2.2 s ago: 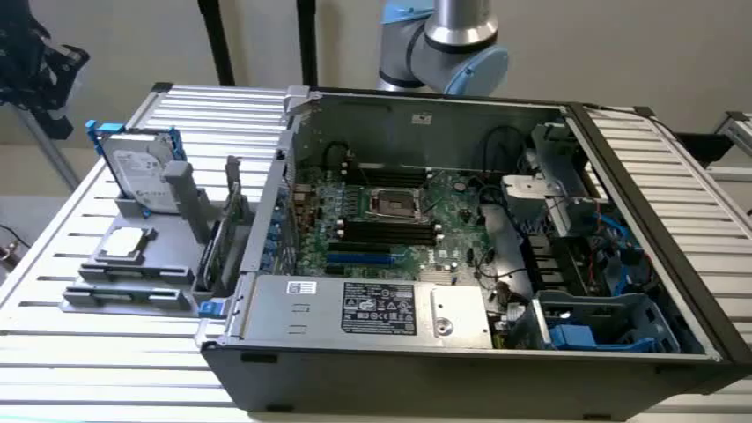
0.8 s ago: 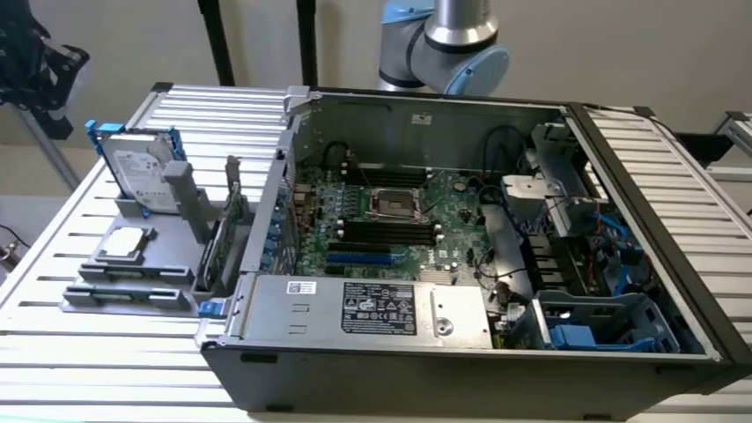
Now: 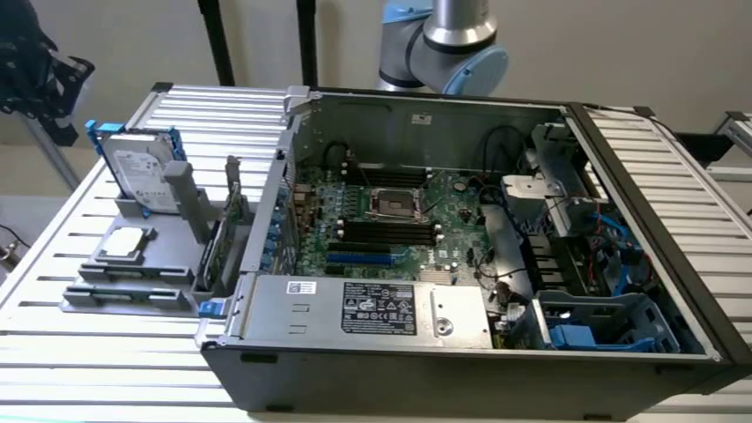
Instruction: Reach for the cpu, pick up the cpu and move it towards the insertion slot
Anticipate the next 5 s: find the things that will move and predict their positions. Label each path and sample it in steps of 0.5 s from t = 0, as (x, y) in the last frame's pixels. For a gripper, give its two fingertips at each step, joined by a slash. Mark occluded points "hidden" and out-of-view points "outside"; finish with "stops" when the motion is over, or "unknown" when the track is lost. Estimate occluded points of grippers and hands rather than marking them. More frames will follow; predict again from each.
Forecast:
black two-finger gripper: (63, 145)/(73, 137) (63, 148)/(73, 142) (63, 152)/(73, 147) (60, 154)/(76, 150) (53, 153)/(83, 153) (46, 151)/(91, 153) (43, 153)/(98, 156) (48, 160)/(103, 163) (53, 168)/(107, 170) (56, 175)/(110, 178) (59, 183)/(112, 185)

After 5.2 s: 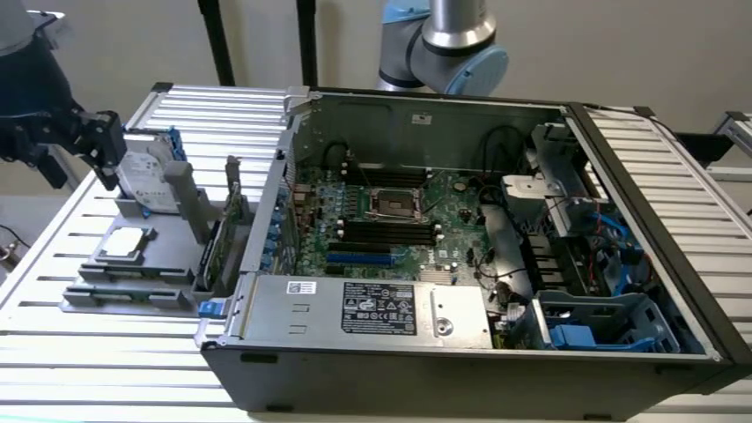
black two-finger gripper: (60, 186)/(113, 188) (64, 192)/(116, 193) (68, 197)/(119, 198) (70, 202)/(121, 203) (73, 206)/(122, 208) (75, 211)/(124, 213) (79, 215)/(127, 218) (82, 220)/(130, 222) (86, 224)/(132, 226) (89, 228)/(135, 230) (91, 232)/(137, 233)

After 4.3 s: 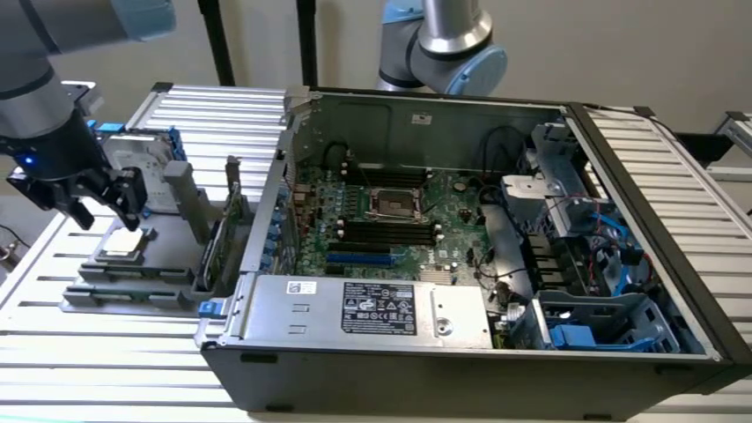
black two-finger gripper: (88, 227)/(134, 229) (90, 230)/(136, 232) (92, 234)/(138, 235) (94, 237)/(140, 238) (96, 239)/(142, 240) (97, 240)/(143, 241) stops

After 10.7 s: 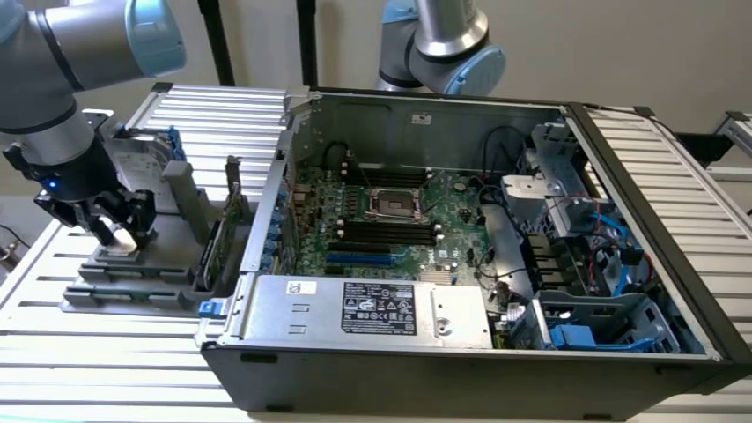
silver square CPU: (122, 242) (122, 242) (121, 240) (119, 236) (114, 225) (110, 213) (106, 202) (102, 190) (108, 181) (122, 172) (135, 164)
black two-finger gripper: (109, 244)/(142, 246) (109, 244)/(142, 246) (108, 243)/(141, 244) (105, 240)/(140, 241) (100, 228)/(136, 230) (95, 217)/(132, 218) (90, 205)/(129, 207) (85, 194)/(125, 196) (91, 184)/(132, 186) (104, 175)/(146, 178) (117, 166)/(159, 169)

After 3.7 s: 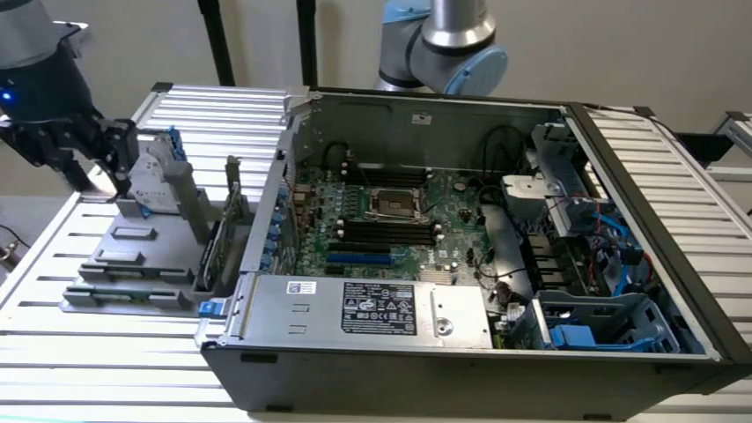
silver square CPU: (100, 186) (113, 177) (127, 169) (141, 161) (154, 153) (170, 145) (188, 139) (208, 135) (229, 133) (249, 132) (270, 132)
black two-finger gripper: (83, 189)/(123, 192) (96, 180)/(137, 183) (109, 172)/(151, 174) (122, 163)/(165, 166) (135, 154)/(179, 157) (150, 146)/(195, 149) (168, 139)/(213, 143) (187, 135)/(233, 140) (207, 133)/(253, 138) (227, 132)/(274, 136) (248, 133)/(295, 137)

